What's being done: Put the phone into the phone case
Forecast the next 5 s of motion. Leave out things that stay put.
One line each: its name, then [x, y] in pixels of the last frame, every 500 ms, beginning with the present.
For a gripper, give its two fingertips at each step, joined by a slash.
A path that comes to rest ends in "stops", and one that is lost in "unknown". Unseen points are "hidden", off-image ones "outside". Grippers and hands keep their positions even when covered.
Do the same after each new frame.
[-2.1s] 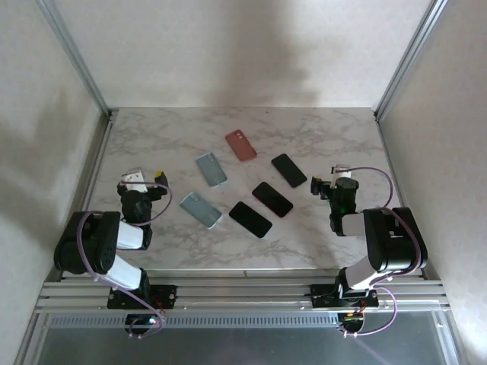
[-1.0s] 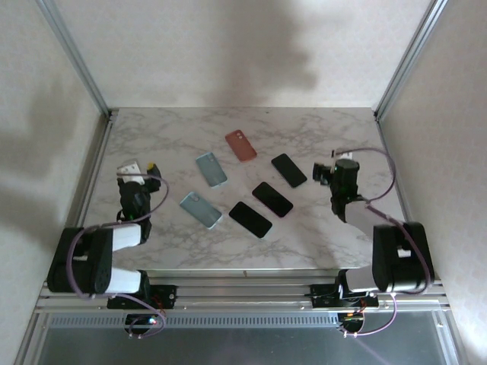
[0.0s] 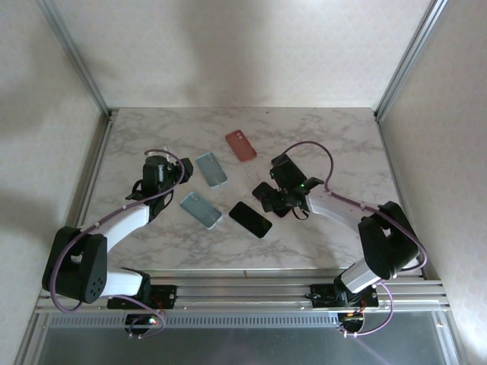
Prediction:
robot's left gripper: [175, 165]/[187, 161] [178, 167]/[189, 163] [179, 167]/[190, 163] [179, 167]/[190, 163] [179, 167]/[190, 163] [179, 167]/[190, 163] [179, 167]/[190, 163] [189, 168]/[199, 166] [208, 168]/[216, 167] [225, 165]/[234, 165] [241, 177]/[249, 176]
robot's right gripper: [268, 202]/[292, 194] [259, 201]/[282, 192] [261, 201]/[283, 193] [260, 202]/[283, 195] [260, 208]/[283, 199] [260, 202]/[282, 192] [261, 205]/[281, 195] [263, 204]/[279, 196] [265, 202]/[281, 194] [264, 202]/[280, 193] [263, 206]/[278, 198]

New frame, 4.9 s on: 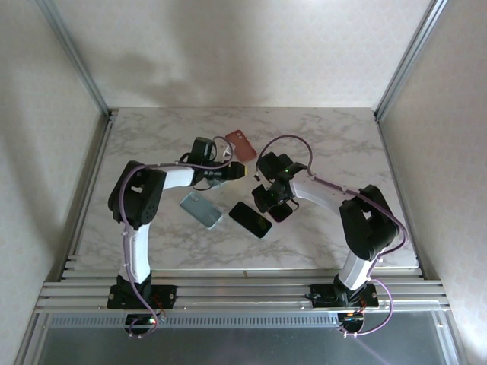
black phone with purple edge: [272, 204] [272, 205] [272, 206] [273, 206] [273, 206] [273, 206] [274, 206] [275, 208] [276, 204] [277, 188] [273, 186]
robot's left gripper: [239, 173]/[247, 173] [248, 182]/[254, 181] [252, 190]/[257, 189] [257, 194]/[262, 193] [261, 195]/[265, 195] [262, 196]/[265, 196] [263, 196]/[265, 196] [265, 195]/[265, 195] [266, 193]/[266, 193] [265, 179]/[265, 179] [258, 179]/[258, 179]
robot's right gripper: [263, 206]/[278, 197] [263, 208]/[278, 199] [264, 208]/[279, 200] [265, 208]/[280, 199] [265, 208]/[280, 199] [265, 208]/[280, 199] [265, 208]/[280, 200] [267, 209]/[281, 201] [265, 207]/[284, 196] [282, 199]/[303, 199] [285, 198]/[299, 205]

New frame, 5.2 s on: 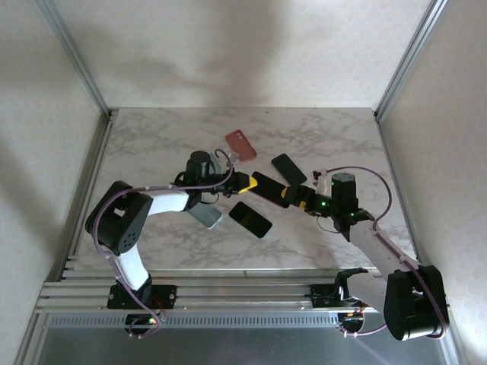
black phone with purple edge: [270, 189] [272, 189] [274, 188] [274, 186] [275, 187] [276, 190] [276, 193] [275, 187] [275, 184] [277, 185] [279, 186]
robot's left gripper: [255, 184]/[255, 184] [257, 184]/[257, 183] [259, 183]/[259, 183] [259, 183]/[259, 182] [258, 183]/[260, 179] [257, 181]/[260, 176] [230, 166]/[234, 162] [219, 172]/[223, 170] [220, 178]/[224, 177] [229, 184]/[233, 184] [244, 188]/[248, 187]
robot's right gripper: [283, 194]/[293, 200] [282, 193]/[289, 198] [281, 192]/[286, 196] [283, 191]/[285, 194] [283, 191]/[283, 192] [283, 195]/[284, 196] [285, 199]/[285, 200] [284, 191]/[284, 191] [283, 187]/[284, 188] [284, 189]/[284, 189] [288, 189]/[289, 190]

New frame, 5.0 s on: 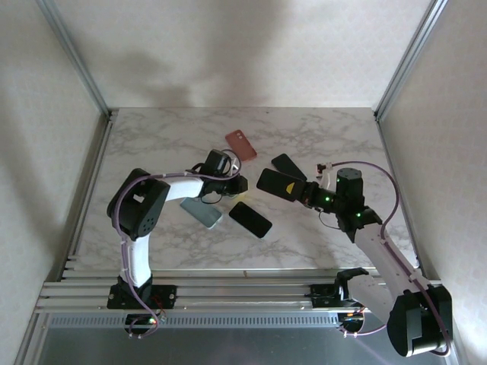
black phone with purple edge: [279, 186] [267, 191] [256, 197] [247, 182] [253, 179] [258, 177] [265, 174] [264, 172] [253, 173] [243, 174] [242, 174]
light blue phone case: hidden hidden [225, 180] [225, 180] [225, 180] [229, 179] [235, 179] [241, 180] stops
robot's left gripper: [244, 188]/[248, 187] [242, 174]/[246, 173] [204, 155]/[210, 151] [204, 158]/[210, 154] [205, 159]/[211, 155] [213, 162]/[220, 158] [219, 167]/[226, 163] [226, 174]/[232, 170] [215, 166]/[221, 162] [214, 161]/[220, 158] [218, 162]/[224, 159]
robot's right gripper: [288, 189]/[289, 190] [287, 196]/[288, 197] [261, 199]/[262, 200] [250, 183]/[251, 183] [254, 179]/[255, 180] [258, 178]/[259, 178] [262, 176]/[263, 176] [267, 175]/[268, 175] [254, 173]/[255, 174] [248, 175]/[249, 176] [249, 175]/[250, 176]

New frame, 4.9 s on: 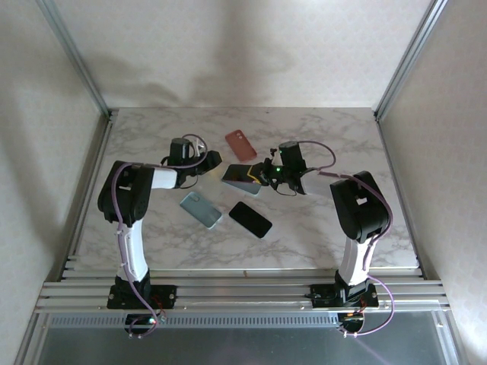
robot's left gripper: [217, 162]/[222, 159] [221, 166]/[227, 163] [223, 166]/[229, 164] [226, 167]/[232, 165] [226, 167]/[232, 165] [226, 167]/[232, 165] [226, 167]/[231, 165] [226, 167]/[231, 165] [226, 168]/[232, 166] [230, 170]/[235, 167] [231, 171]/[236, 168]
robot's right gripper: [249, 174]/[249, 175] [250, 175]/[251, 176] [250, 175]/[251, 176] [249, 175]/[250, 176] [247, 175]/[248, 176] [247, 175]/[248, 176] [246, 174]/[247, 176] [244, 179]/[249, 184] [241, 175]/[250, 183] [243, 175]/[253, 184] [242, 177]/[255, 186]

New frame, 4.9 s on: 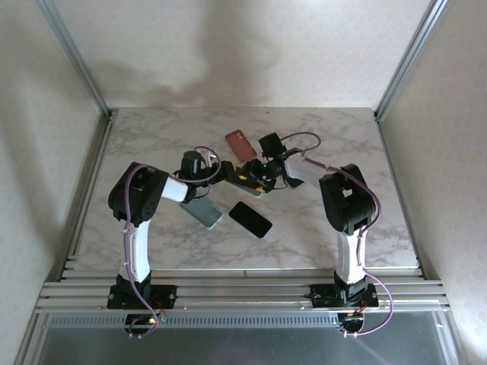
robot's right gripper: [242, 178]/[255, 187] [240, 177]/[257, 188] [239, 178]/[259, 189] [241, 180]/[262, 191] [241, 181]/[263, 192] [241, 181]/[263, 192] [242, 184]/[265, 194] stops

